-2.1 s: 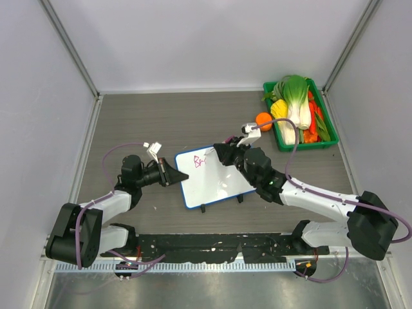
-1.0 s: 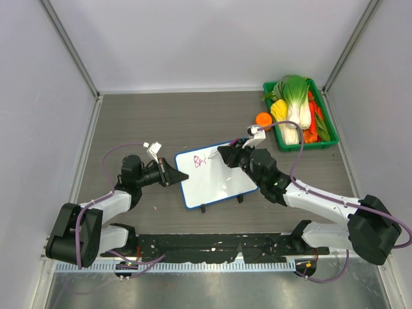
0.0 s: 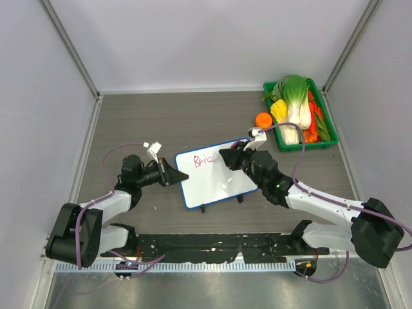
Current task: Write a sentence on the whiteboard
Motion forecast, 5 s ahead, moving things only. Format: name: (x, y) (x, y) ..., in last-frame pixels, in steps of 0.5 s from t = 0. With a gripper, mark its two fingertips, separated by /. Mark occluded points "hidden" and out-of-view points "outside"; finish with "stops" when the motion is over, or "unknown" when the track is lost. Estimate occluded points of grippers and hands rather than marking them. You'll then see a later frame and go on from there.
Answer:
white marker with magenta cap: (225, 151) (225, 147) (225, 152) (225, 153) (224, 153) (228, 147) (229, 141) (228, 142) (227, 143) (227, 145) (227, 146)
robot's right gripper: (222, 150)/(224, 150) (222, 147)/(224, 146) (222, 151)/(224, 150) (222, 154)/(223, 154) (218, 155)/(220, 154) (226, 145)/(228, 145) (225, 139)/(227, 139) (224, 141)/(226, 140) (223, 141)/(225, 141) (223, 145)/(225, 144) (223, 148)/(225, 148)

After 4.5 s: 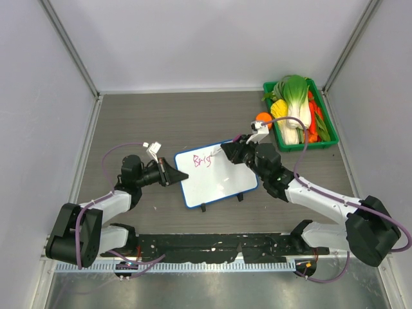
robot's right gripper: (223, 145)/(225, 144) (223, 148)/(225, 148) (223, 148)/(225, 148) (224, 145)/(226, 145) (225, 143)/(226, 143) (226, 146)/(228, 146) (228, 148)/(229, 148) (227, 142)/(228, 142) (227, 143)/(229, 143) (229, 143)/(231, 143) (231, 141)/(233, 141)

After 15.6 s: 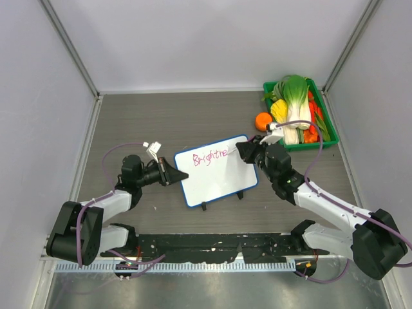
white marker with magenta cap: (242, 145) (247, 143) (248, 143) (249, 143) (250, 141) (249, 141) (248, 140) (246, 140) stops
robot's right gripper: (239, 144)/(241, 144) (244, 139)/(246, 139) (246, 142)/(248, 142) (247, 141)/(249, 141) (247, 140)/(249, 140) (246, 140)/(248, 140) (245, 139)/(248, 139) (242, 139)/(244, 139) (241, 139)/(243, 139) stops

